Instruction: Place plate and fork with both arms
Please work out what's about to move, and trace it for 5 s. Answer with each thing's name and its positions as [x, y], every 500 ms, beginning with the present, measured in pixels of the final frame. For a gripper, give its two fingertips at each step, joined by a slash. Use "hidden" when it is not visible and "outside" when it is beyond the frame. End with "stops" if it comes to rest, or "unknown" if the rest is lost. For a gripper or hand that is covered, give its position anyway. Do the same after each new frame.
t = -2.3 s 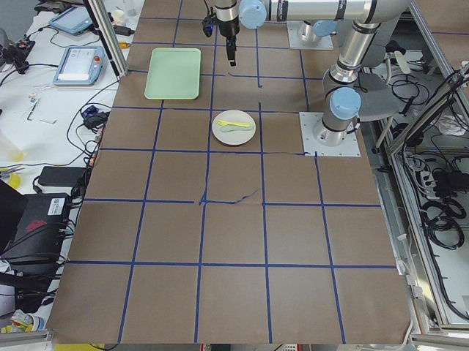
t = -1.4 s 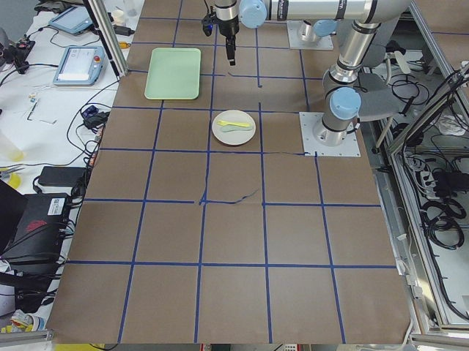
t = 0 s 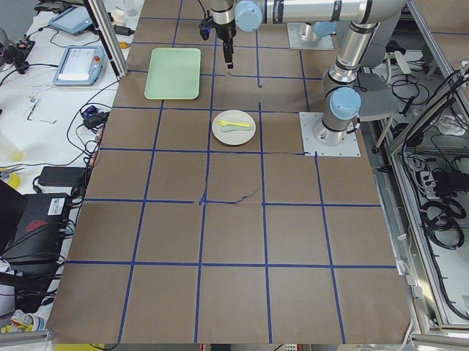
white round plate: [234, 127] [234, 127] [234, 127] [234, 127] [234, 127] [227, 121] [219, 115] [213, 109] hidden hidden [175, 70]
yellow plastic fork: [234, 124] [234, 124] [234, 124] [234, 124] [234, 124] [227, 118] [219, 111] [213, 105] hidden hidden hidden
pale green spoon: [236, 129] [236, 129] [236, 129] [236, 129] [236, 129] [229, 123] [222, 117] [215, 110] hidden hidden hidden
robot's left gripper: [231, 69]/[231, 55] [227, 86]/[225, 71] [226, 127]/[223, 109] [231, 144]/[229, 128] [235, 150]/[234, 136] [237, 150]/[237, 145] [230, 144]/[230, 143] [212, 121]/[211, 120] [187, 94]/[187, 93] [177, 83]/[177, 83] [177, 83]/[177, 82]

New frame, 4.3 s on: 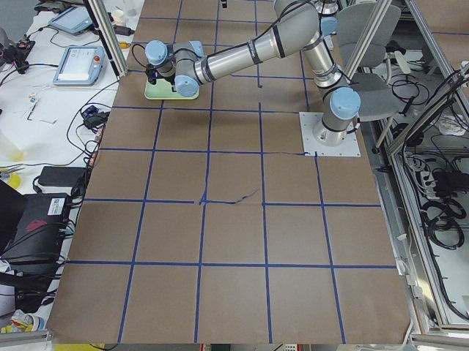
robot's left gripper: [179, 86]/[179, 85] [177, 83]/[177, 82] [178, 82]/[178, 81] [174, 83]/[174, 73] [176, 90]/[176, 74] [186, 94]/[185, 77] [190, 94]/[190, 78] [190, 97]/[190, 80] stops
robot's right gripper: [225, 8]/outside [224, 8]/outside [223, 9]/outside [215, 10]/outside [195, 25]/[196, 15] [179, 49]/[181, 42] [179, 61]/[180, 57] [180, 66]/[181, 61] [180, 69]/[181, 64] stops

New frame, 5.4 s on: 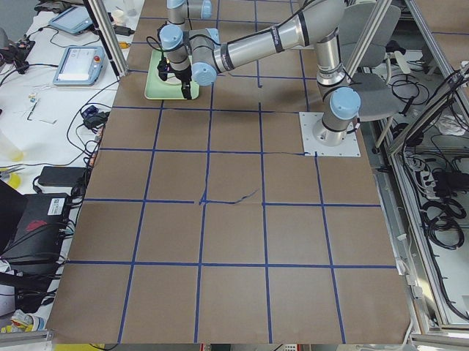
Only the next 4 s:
robot's left gripper: [190, 99]/[190, 82] [189, 98]/[189, 82] [189, 98]/[189, 82] [189, 99]/[189, 82] [189, 98]/[189, 81] [196, 91]/[197, 76] [211, 80]/[210, 66] [214, 74]/[214, 60] [211, 65]/[211, 51]
robot's right gripper: [179, 65]/[179, 65] [176, 54]/[176, 53] [177, 54]/[177, 53] [178, 54]/[178, 53] [180, 48]/[181, 40] [191, 27]/[192, 17] [207, 12]/[207, 2] [221, 7]/outside [223, 5]/outside

